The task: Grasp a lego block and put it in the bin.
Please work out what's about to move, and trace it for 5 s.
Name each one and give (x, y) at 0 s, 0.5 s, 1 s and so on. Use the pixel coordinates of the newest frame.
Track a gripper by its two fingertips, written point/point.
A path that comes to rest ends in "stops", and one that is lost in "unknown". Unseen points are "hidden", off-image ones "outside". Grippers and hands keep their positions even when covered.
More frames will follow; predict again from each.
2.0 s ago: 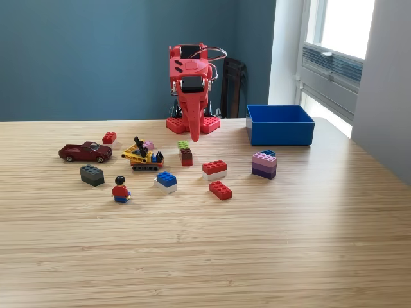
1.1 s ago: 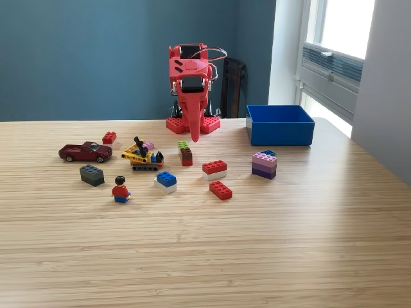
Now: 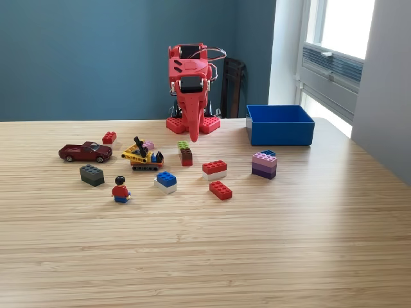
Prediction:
gripper: (193, 146)/(193, 146) (193, 139)/(193, 139) (194, 137)/(191, 135) (195, 147)/(189, 149) (193, 145)/(190, 146) (193, 145)/(191, 146) (210, 124)/(206, 121) (225, 138)/(218, 139) (231, 158)/(217, 162) (231, 180)/(215, 187) (230, 186)/(214, 193)

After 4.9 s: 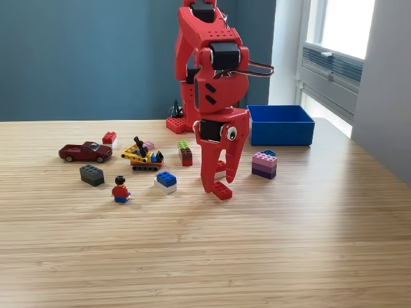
red lego brick: (220, 191) (218, 192) (215, 194) (215, 194) (215, 194) (223, 193) (234, 168) (285, 121) (302, 103) (296, 102) (293, 101)
gripper: (230, 186)/(214, 193) (223, 187)/(208, 192) (220, 191)/(209, 194) (220, 194)/(212, 196) (220, 194)/(214, 195) (227, 193)/(223, 194) (237, 166)/(236, 167) (282, 123)/(284, 123) (300, 105)/(305, 106) (294, 100)/(299, 100) (289, 104)/(295, 104)

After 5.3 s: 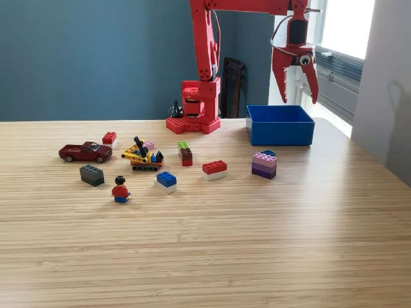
gripper: (288, 105)/(308, 106) (290, 106)/(290, 106) (255, 124)/(255, 124) (237, 128)/(237, 128) (213, 136)/(213, 137) (185, 148)/(185, 148) (179, 152)/(178, 152) (184, 149)/(174, 152) (184, 152)/(172, 154) (175, 171)/(161, 175) (173, 184)/(159, 189)

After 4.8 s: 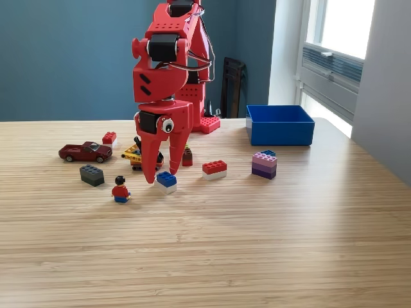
blue and white lego block: (166, 182) (168, 182) (170, 181) (186, 160) (243, 123) (291, 101) (291, 102) hidden hidden hidden hidden
gripper: (173, 178)/(157, 183) (174, 187)/(168, 189) (176, 187)/(171, 189) (190, 169)/(187, 172) (248, 125)/(249, 126) (297, 107)/(302, 107) (291, 107)/(296, 108) (284, 108)/(302, 111) (279, 115)/(279, 115) (252, 126)/(252, 126) (242, 128)/(242, 128)

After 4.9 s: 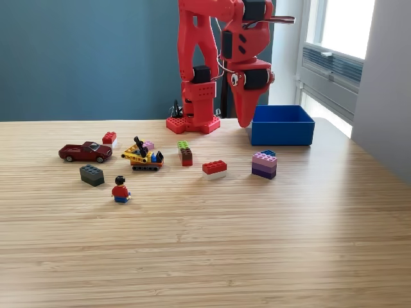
green, brown and red lego block: (185, 153) (185, 153) (185, 153) (185, 153) (185, 153) (188, 153) (193, 153) (197, 153) (218, 144) (265, 121) (282, 106)
gripper: (244, 128)/(244, 128) (233, 132)/(233, 132) (220, 136)/(220, 138) (213, 143)/(205, 150) (205, 148)/(185, 159) (199, 152)/(171, 162) (196, 154)/(178, 161) (196, 156)/(192, 158) (214, 151)/(212, 153) (269, 125)/(271, 126) (292, 105)/(297, 106)

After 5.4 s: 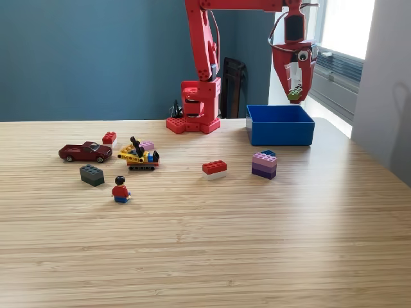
gripper: (294, 101)/(299, 101) (289, 106)/(311, 107) (271, 118)/(271, 119) (247, 127)/(247, 127) (239, 129)/(239, 129) (218, 130)/(218, 132) (187, 136)/(187, 148) (170, 137)/(168, 153) (152, 141)/(148, 154) (147, 148)/(141, 161) (148, 151)/(141, 164)

